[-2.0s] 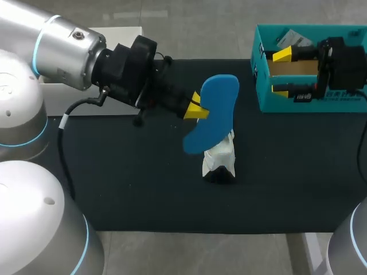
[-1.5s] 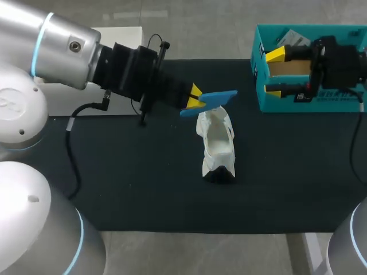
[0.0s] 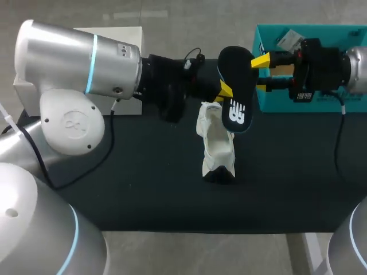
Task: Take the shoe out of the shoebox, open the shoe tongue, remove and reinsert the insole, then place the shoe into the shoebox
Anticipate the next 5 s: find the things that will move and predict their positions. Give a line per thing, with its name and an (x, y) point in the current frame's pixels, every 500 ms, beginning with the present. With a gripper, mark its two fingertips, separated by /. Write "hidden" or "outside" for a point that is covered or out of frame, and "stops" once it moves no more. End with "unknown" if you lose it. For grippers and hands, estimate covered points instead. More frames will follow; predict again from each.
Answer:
black and blue insole: (237, 88) (243, 92) (244, 96) (239, 106) (233, 112) (229, 118) (227, 116) (227, 117) (229, 118) (232, 116) (235, 112)
robot's left gripper: (231, 95)/(231, 95) (238, 102)/(238, 102) (242, 103)/(238, 108) (239, 81)/(216, 105) (236, 71)/(203, 93) (238, 81)/(200, 93) (253, 76)/(212, 86) (253, 79)/(212, 83) (259, 77)/(217, 83) (249, 76)/(211, 89) (234, 64)/(204, 86)
robot's right gripper: (251, 65)/(250, 81) (249, 70)/(248, 81) (248, 78)/(248, 80) (242, 89)/(242, 90) (236, 95)/(236, 96) (231, 101)/(232, 102) (230, 98)/(230, 99) (232, 98)/(232, 99) (232, 98)/(233, 100) (237, 96)/(237, 97) (240, 93)/(240, 95)

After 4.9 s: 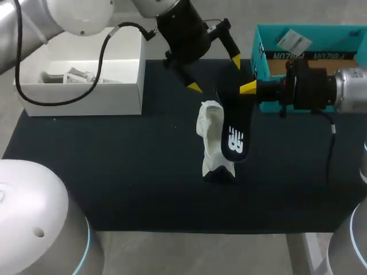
black and blue insole: (235, 113) (235, 109) (235, 106) (235, 103) (235, 100) (235, 106) (235, 109) (232, 107) (228, 107) (222, 108) (220, 108)
robot's left gripper: (236, 68)/(204, 89) (228, 63)/(204, 89) (226, 72)/(211, 100) (230, 80)/(227, 96) (235, 89)/(234, 94) (234, 96)/(234, 97) (233, 100)/(233, 101) (231, 97)/(230, 98) (227, 99)/(227, 100) (221, 100)/(221, 101) (219, 99)/(218, 100)
robot's right gripper: (240, 92)/(240, 94) (240, 90)/(239, 91) (241, 85)/(240, 86) (239, 83)/(239, 85) (237, 85)/(237, 87) (240, 85)/(239, 90) (255, 75)/(253, 101) (265, 76)/(263, 104) (279, 84)/(282, 108) (313, 89)/(322, 112) (334, 89)/(345, 113)

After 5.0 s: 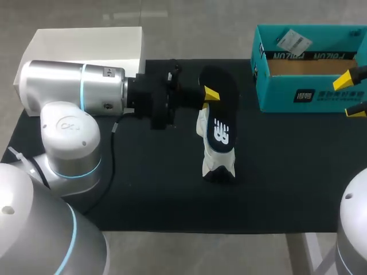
black and blue insole: (220, 108) (212, 116) (204, 124) (196, 132) (197, 130) (197, 130) (200, 139) (205, 150) (209, 151) (214, 152) (218, 150)
robot's left gripper: (219, 99)/(218, 100) (219, 100)/(219, 101) (217, 98)/(217, 100) (199, 126)/(199, 128) (200, 124)/(199, 125) (200, 124)/(199, 125) (201, 133)/(200, 134) (205, 146)/(205, 147) (207, 146)/(206, 147) (211, 149)/(210, 150) (215, 147)/(215, 148)

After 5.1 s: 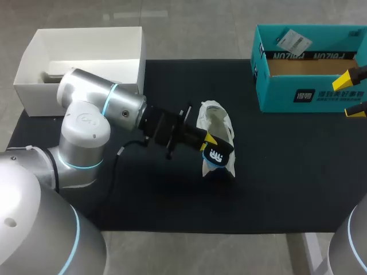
black and blue insole: (218, 150) (218, 148) (220, 144) (220, 142) (220, 141) (219, 142) (218, 142) (219, 140) (219, 138) stops
robot's left gripper: (216, 146)/(216, 147) (216, 146)/(216, 147) (217, 144)/(216, 145) (217, 139)/(217, 139) (215, 139)/(215, 139) (219, 137)/(217, 142) (218, 142)/(217, 146) (218, 142)/(218, 142) (218, 140)/(218, 140) (221, 137)/(218, 146) (217, 145)/(217, 146)

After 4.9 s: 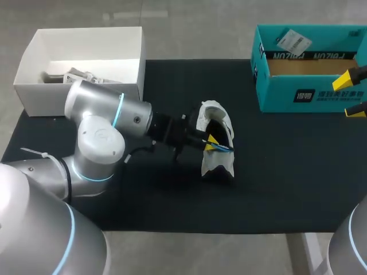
robot's left gripper: (217, 146)/(217, 147) (218, 139)/(218, 139) (219, 137)/(219, 138) (219, 143)/(219, 144) (218, 141)/(218, 142) (220, 141)/(219, 144) (219, 134)/(214, 147) (214, 147)/(214, 147) (220, 146)/(220, 146) (220, 141)/(215, 152) (219, 142)/(218, 145)

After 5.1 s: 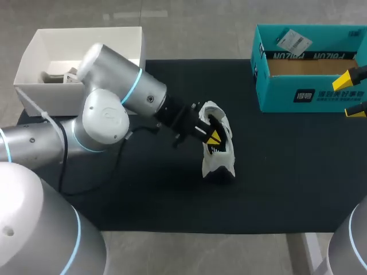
robot's left gripper: (219, 143)/(219, 143) (213, 142)/(213, 142) (212, 142)/(212, 142) (216, 151)/(216, 151) (215, 156)/(215, 156) (223, 155)/(223, 155) (221, 161)/(221, 161) (221, 150)/(221, 150) (220, 154)/(220, 154) (221, 138)/(221, 138) (220, 132)/(220, 132)

